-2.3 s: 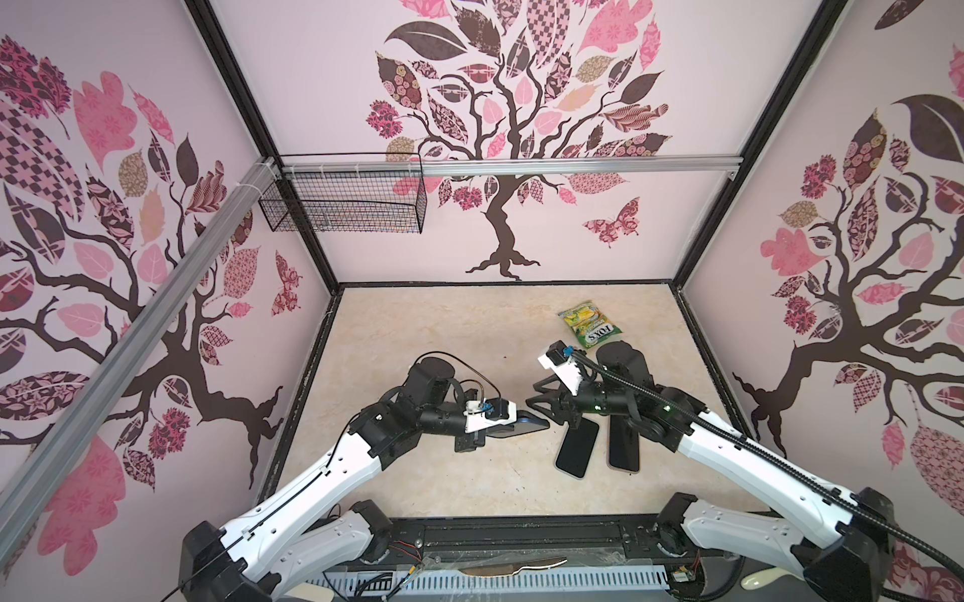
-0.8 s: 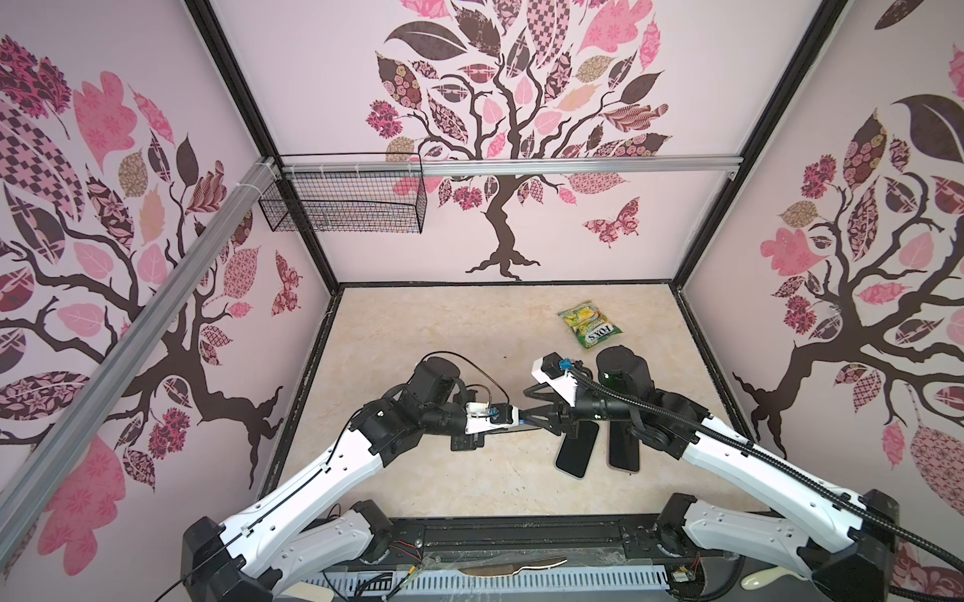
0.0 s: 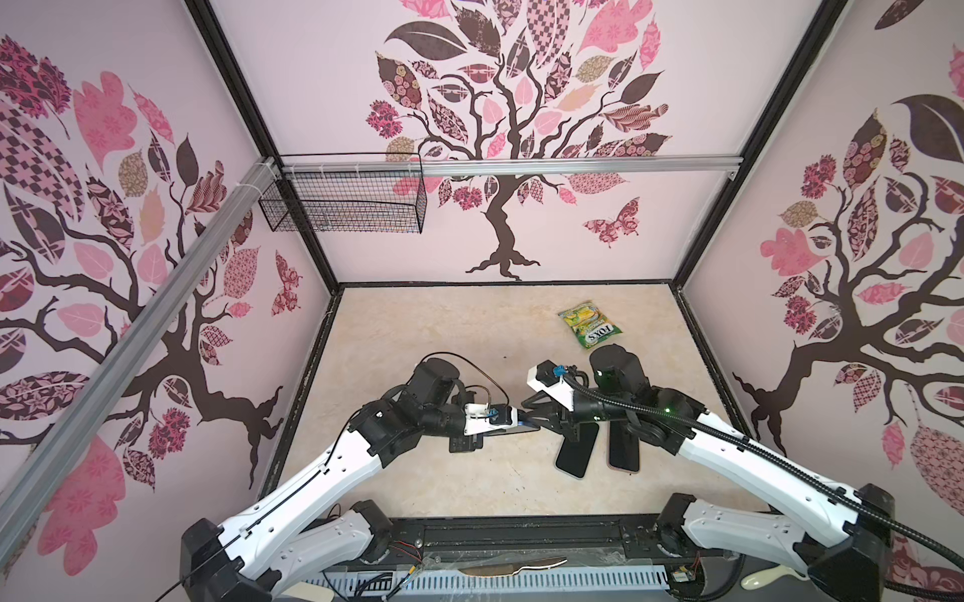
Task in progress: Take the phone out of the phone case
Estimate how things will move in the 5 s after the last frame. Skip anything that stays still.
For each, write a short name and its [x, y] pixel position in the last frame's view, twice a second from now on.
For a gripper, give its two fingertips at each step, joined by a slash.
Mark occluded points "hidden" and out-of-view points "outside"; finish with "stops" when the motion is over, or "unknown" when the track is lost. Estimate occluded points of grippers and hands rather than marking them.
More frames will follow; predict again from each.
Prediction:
dark smartphone: [515, 426] [514, 425] [514, 424] [514, 423] [512, 423] [521, 439] [510, 415] [494, 402] [477, 411] [468, 409] [461, 408]
black phone case: [515, 424] [514, 423] [514, 422] [514, 420] [512, 419] [521, 397] [529, 391] [535, 392] [538, 394] [536, 397] [523, 403]
robot's left gripper: [504, 425]/[504, 428] [505, 424]/[506, 427] [506, 423]/[506, 426] [508, 422]/[508, 425] [510, 422]/[510, 425] [519, 438]/[518, 442] [515, 427]/[515, 430] [498, 388]/[500, 390] [477, 400]/[479, 401] [466, 399]/[468, 399] [458, 399]/[460, 398]
robot's right gripper: [522, 416]/[524, 405] [523, 414]/[524, 411] [524, 411]/[525, 408] [526, 407]/[527, 405] [528, 402]/[529, 400] [534, 382]/[535, 381] [540, 372]/[541, 372] [552, 381]/[553, 381] [553, 383]/[554, 383] [551, 386]/[552, 385] [540, 389]/[541, 389]

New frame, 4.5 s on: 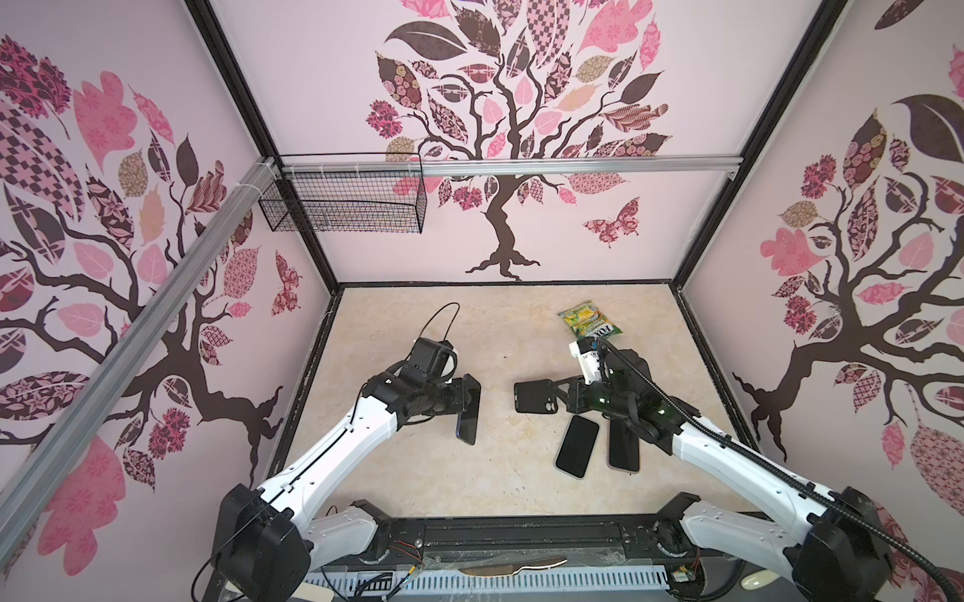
black phone case: [536, 397] [523, 403] [512, 417] [503, 416] [497, 415] [497, 414] [497, 414] [497, 414] [510, 409] [524, 401] [526, 406]
robot's left gripper: [466, 399]/[468, 399] [458, 399]/[460, 398] [459, 409]/[461, 408] [456, 412]/[458, 412] [456, 411]/[458, 411] [455, 410]/[457, 409] [450, 414]/[457, 411] [442, 419]/[459, 412] [430, 408]/[450, 402] [480, 371]/[501, 384] [498, 381]/[513, 403]
robot's right gripper: [551, 386]/[552, 385] [540, 389]/[541, 389] [529, 399]/[530, 399] [524, 401]/[524, 401] [518, 397]/[519, 398] [519, 396]/[519, 397] [518, 397]/[519, 398] [519, 399]/[520, 399] [528, 397]/[529, 397] [542, 382]/[543, 382] [540, 394]/[541, 393]

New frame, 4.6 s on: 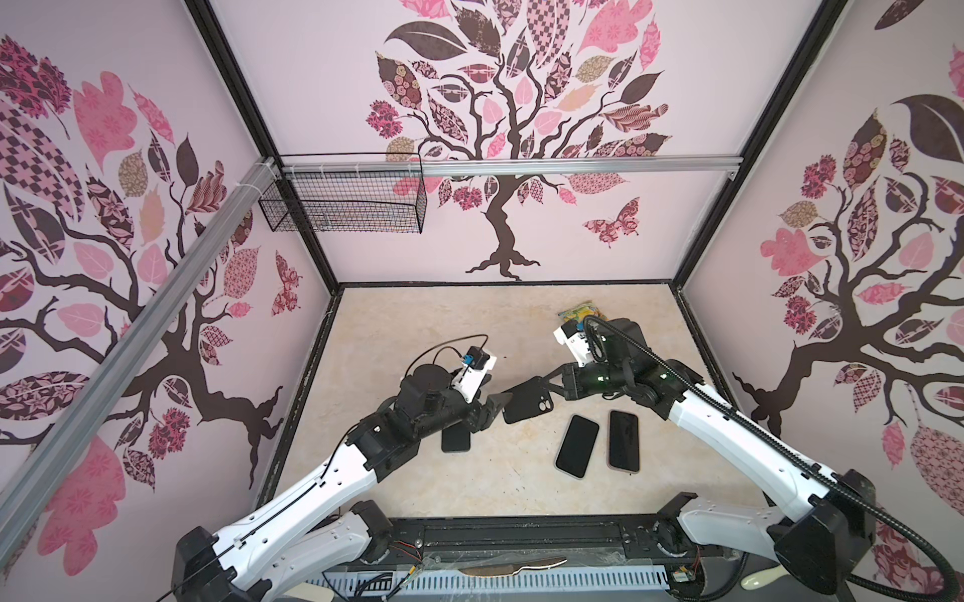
black phone case: [527, 399] [526, 408] [525, 417] [524, 426] [520, 411] [497, 381] [468, 365] [462, 363] [456, 360] stops
robot's left gripper: [490, 376]/[510, 394] [501, 386]/[514, 407] [509, 405]/[515, 417] [515, 409]/[516, 411] [510, 400]/[510, 401] [483, 371]/[483, 371] [451, 361]/[451, 361] [447, 360]/[448, 360] [441, 358]/[442, 358] [439, 361]/[441, 361] [433, 356]/[449, 353]
robot's right gripper: [542, 382]/[542, 382] [540, 396]/[540, 395] [539, 399]/[540, 399] [539, 401]/[539, 400] [539, 392]/[547, 387] [555, 373]/[586, 369] [562, 373]/[593, 372] [564, 375]/[596, 373] [570, 381]/[603, 384] [578, 389]/[613, 394] [581, 396]/[617, 403]

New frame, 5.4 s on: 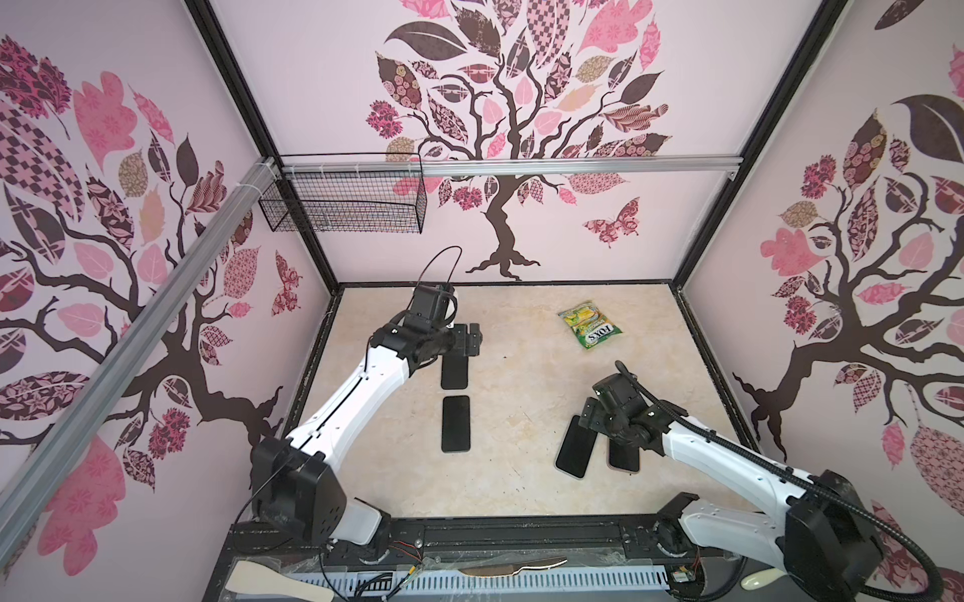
phone in light blue case: [577, 447] [577, 447] [577, 447] [577, 447] [574, 446] [571, 448] [567, 438] [558, 430] [553, 428] [550, 423] [549, 419]
robot's left gripper: [442, 335]/[478, 336] [430, 367]/[467, 366] [430, 370]/[466, 369] [431, 372]/[467, 371] [433, 376]/[469, 376] [436, 381]/[472, 380] [478, 401]/[506, 405] [517, 428]/[542, 437] [532, 429]/[545, 433] stops
robot's right gripper: [584, 414]/[619, 428] [571, 423]/[604, 439] [566, 425]/[600, 440] [564, 425]/[596, 438] [562, 426]/[593, 437] [563, 426]/[591, 436] [559, 412]/[583, 428] [555, 400]/[574, 419] [553, 402]/[568, 425] [553, 395]/[564, 418] [559, 385]/[574, 412]

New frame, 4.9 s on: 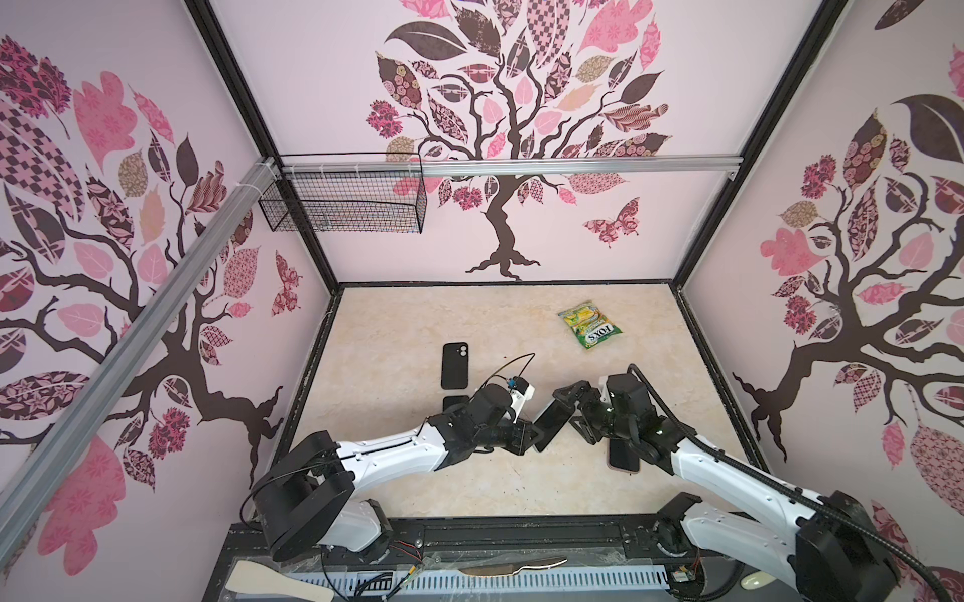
phone in light blue case: [551, 423] [538, 404] [527, 384] [523, 377] [530, 384] [543, 396] [549, 399] [549, 399] [545, 397] stops
robot's left gripper: [539, 434]/[542, 435] [526, 417]/[528, 417] [517, 398]/[520, 398] [512, 393]/[514, 394] [516, 398]/[518, 400] [526, 412]/[528, 414] [530, 413]/[531, 416] [531, 414]/[533, 416] [526, 407]/[527, 411] [524, 394]/[525, 398] [515, 393]/[516, 397]
robot's right gripper: [556, 391]/[569, 418] [565, 370]/[587, 386] [554, 370]/[579, 362] [552, 365]/[574, 348] [564, 361]/[567, 347] [565, 359]/[564, 350] [564, 363]/[563, 358] [565, 359]/[564, 358] [564, 363]/[564, 363] [563, 365]/[563, 365] [576, 354]/[578, 350]

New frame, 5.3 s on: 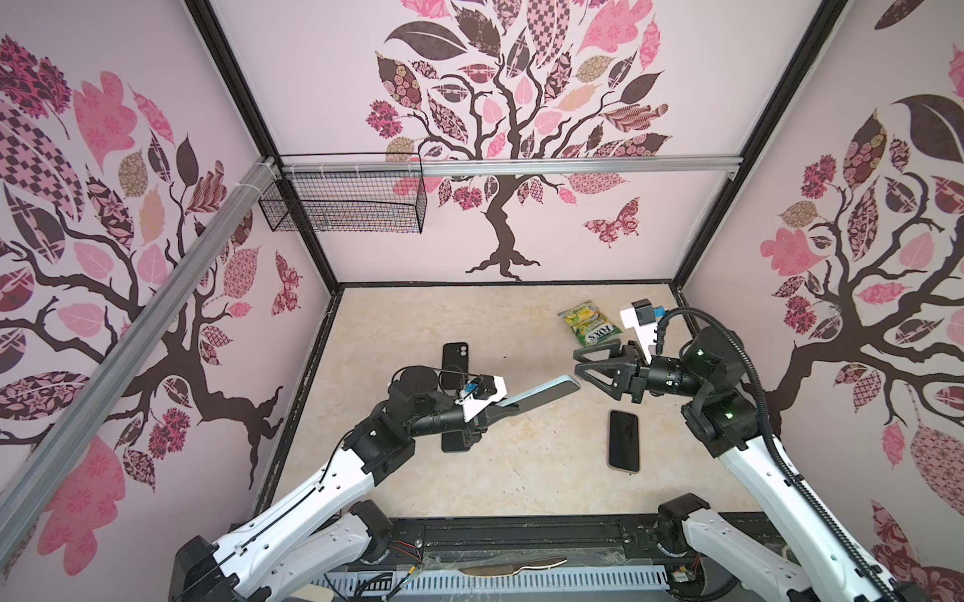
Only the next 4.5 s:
phone in light blue case: [538, 396] [539, 396] [539, 397] [536, 396] [536, 397] [541, 400] [540, 402] [536, 397] [526, 394] [517, 381]
robot's right gripper: [576, 368]/[574, 355] [565, 387]/[563, 374] [562, 384]/[561, 377] [557, 379]/[557, 375] [559, 385]/[558, 376] [559, 389]/[558, 380] [559, 388]/[558, 382] [556, 381]/[556, 379] [562, 358]/[569, 353] [576, 363]/[584, 344]

